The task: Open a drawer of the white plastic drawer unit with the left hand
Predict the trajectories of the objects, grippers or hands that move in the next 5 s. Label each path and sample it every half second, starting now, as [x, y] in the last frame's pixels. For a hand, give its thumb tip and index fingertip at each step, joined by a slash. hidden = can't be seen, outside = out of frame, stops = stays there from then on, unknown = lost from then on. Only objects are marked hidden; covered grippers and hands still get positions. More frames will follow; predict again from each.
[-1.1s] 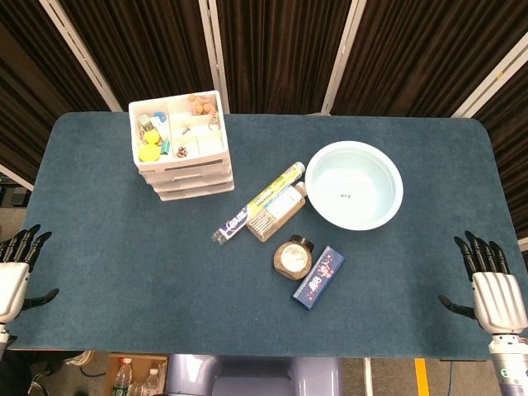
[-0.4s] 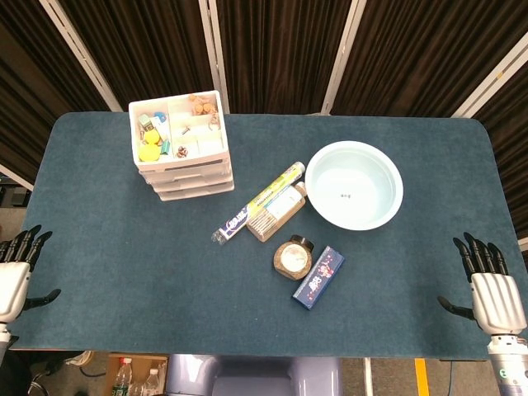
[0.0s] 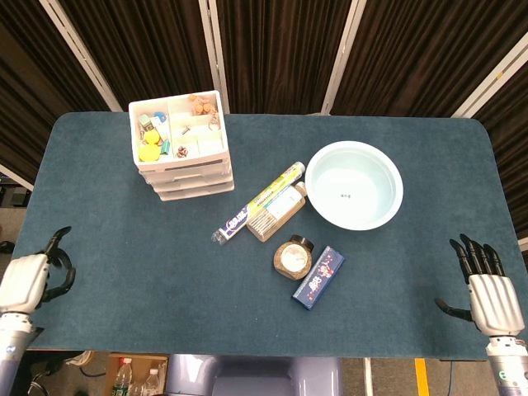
clear plastic drawer: [187, 164] [187, 164] [187, 164] [187, 164] [187, 164] [187, 164] [188, 165] [192, 169] [196, 175] [198, 179] [198, 180]
left robot hand: [73, 269]/[71, 228] [129, 240]/[133, 209] [191, 220]/[193, 193] [193, 210]/[190, 181] [200, 205]/[197, 177] [201, 200]/[198, 174] [204, 196]/[205, 174] [208, 198]/[213, 178] [214, 209]/[220, 187] [211, 223]/[215, 197] [210, 232]/[220, 209]

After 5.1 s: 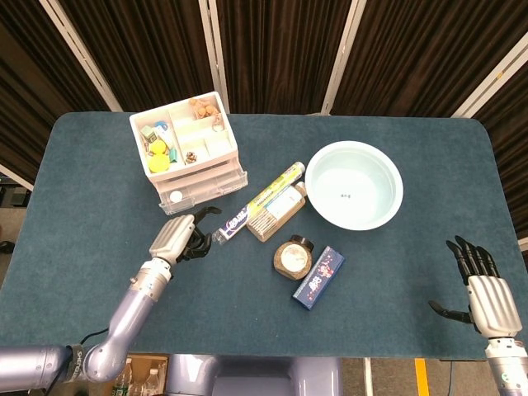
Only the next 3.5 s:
clear plastic drawer: [198, 180] [198, 180] [198, 180] [204, 184] [213, 191] [218, 195] stops
left robot hand: [210, 233]/[222, 211] [195, 215]/[205, 186] [178, 212]/[184, 186] [191, 222]/[199, 199] [207, 235]/[217, 213] [215, 238]/[226, 214] [188, 254]/[195, 209] [130, 272]/[132, 212]

